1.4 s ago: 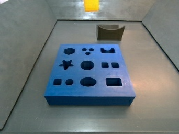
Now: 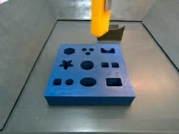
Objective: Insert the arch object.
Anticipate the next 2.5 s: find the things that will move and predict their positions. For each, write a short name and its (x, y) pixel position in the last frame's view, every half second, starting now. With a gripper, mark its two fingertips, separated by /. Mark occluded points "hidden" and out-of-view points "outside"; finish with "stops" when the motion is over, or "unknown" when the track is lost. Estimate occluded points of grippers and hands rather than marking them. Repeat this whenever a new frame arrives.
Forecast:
yellow arch block: (100, 15) (102, 24) (106, 29) (109, 35) (110, 38) (109, 41)
gripper: (110, 9)/(97, 7) (107, 24)/(99, 19) (110, 29)/(105, 23) (114, 36)/(111, 30) (112, 38)/(110, 33) (110, 44)/(109, 38)

